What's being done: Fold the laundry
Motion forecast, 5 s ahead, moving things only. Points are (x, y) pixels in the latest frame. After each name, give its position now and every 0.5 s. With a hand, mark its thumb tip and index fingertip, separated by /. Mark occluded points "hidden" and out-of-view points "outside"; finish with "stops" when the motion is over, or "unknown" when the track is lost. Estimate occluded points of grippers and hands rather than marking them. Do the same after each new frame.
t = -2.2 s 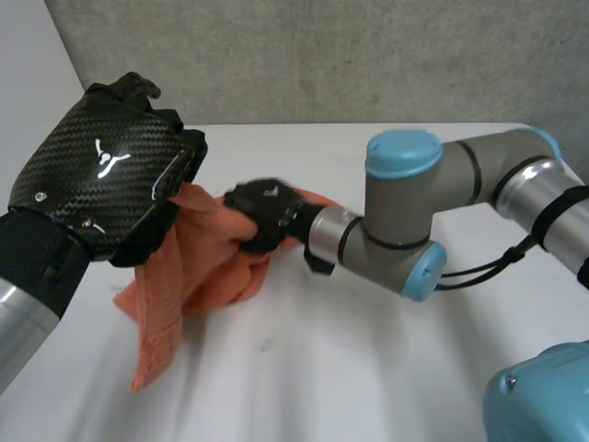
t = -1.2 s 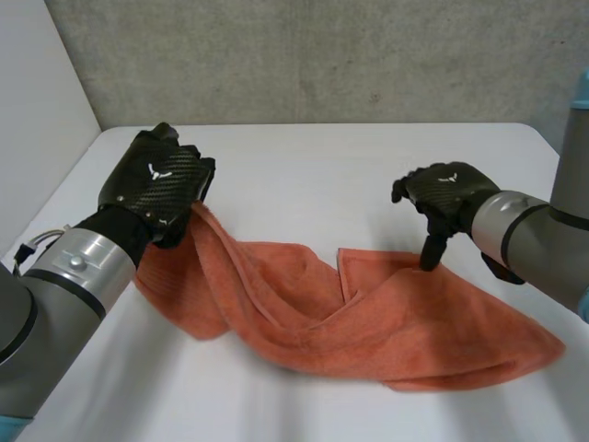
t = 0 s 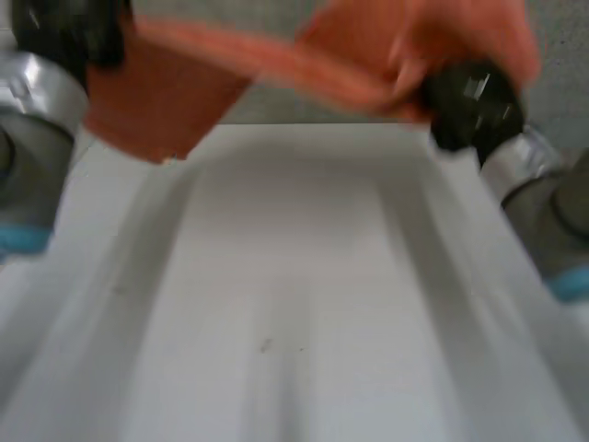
orange towel: (308, 66) (314, 183) (314, 252) (307, 250) (314, 198) (314, 151) (310, 195) (308, 203) (307, 211) (306, 170) (308, 55)
left hand: (120, 41)/(126, 18) (158, 164)/(165, 144) (178, 234)/(187, 215) (174, 235)/(183, 217) (172, 186)/(181, 165) (168, 122)/(177, 100) (165, 205)/(173, 184) (141, 203)/(146, 183) (117, 202)/(119, 183) (103, 201)/(103, 182) outside
right hand: (434, 124)/(419, 99) (436, 219)/(405, 170) (413, 278)/(379, 230) (380, 281)/(359, 261) (436, 183)/(416, 155) (444, 121)/(429, 92) (449, 227)/(432, 199) (479, 221)/(458, 191) (509, 214)/(483, 182) (526, 210)/(499, 177) outside

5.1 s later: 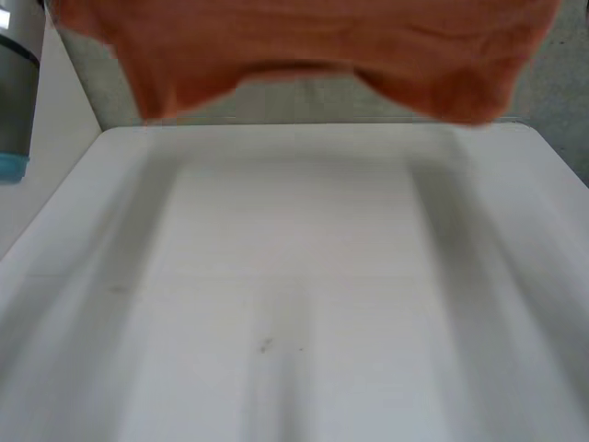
orange towel: (308, 37) (310, 169) (317, 222) (328, 225) (339, 233) (348, 240) (348, 240) (348, 248) (348, 253) stops
left hand: outside (147, 198)/(154, 176) (157, 262)/(164, 241) (155, 262)/(163, 240) (157, 262)/(166, 240) (160, 263)/(168, 240) (161, 263)/(169, 240) (153, 273)/(161, 251) (147, 278)/(156, 256) stops
right hand: outside (477, 216)/(456, 170) (493, 259)/(462, 211) (511, 265)/(478, 221) (516, 298)/(485, 244) (518, 327)/(490, 269) (513, 314)/(495, 282) (518, 316)/(497, 281) (512, 337)/(485, 288) (507, 345)/(480, 293) (511, 352)/(481, 296)

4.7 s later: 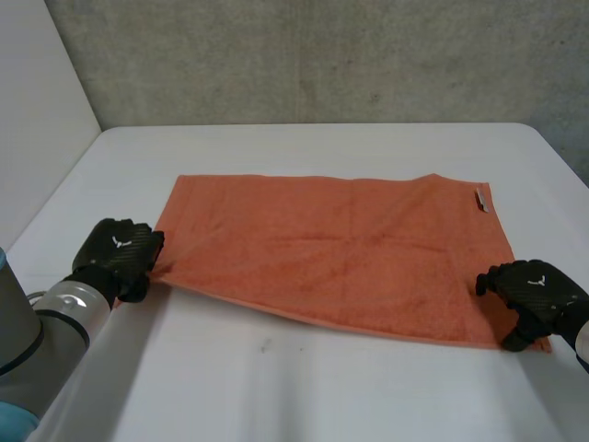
orange towel: (348, 253) (348, 254) (347, 253) (341, 246) (337, 249) (343, 246) (349, 244) (354, 241) (352, 244) (357, 245) (373, 248)
left hand: (148, 279)/(156, 257) (149, 281)/(157, 259) (149, 281)/(157, 259) (149, 281)/(157, 259) (144, 302)/(153, 281) (168, 267)/(184, 234) (193, 231)/(215, 187) (217, 196)/(247, 140) (191, 227)/(216, 143) (190, 254)/(206, 167) (190, 257)/(207, 170)
right hand: (508, 345)/(480, 292) (512, 353)/(483, 297) (514, 343)/(491, 288) (509, 311)/(498, 284) (532, 307)/(521, 282) (532, 274)/(523, 237) (531, 241)/(526, 192) (531, 208)/(528, 147) (541, 248)/(524, 179) (542, 286)/(527, 246) (545, 265)/(537, 244)

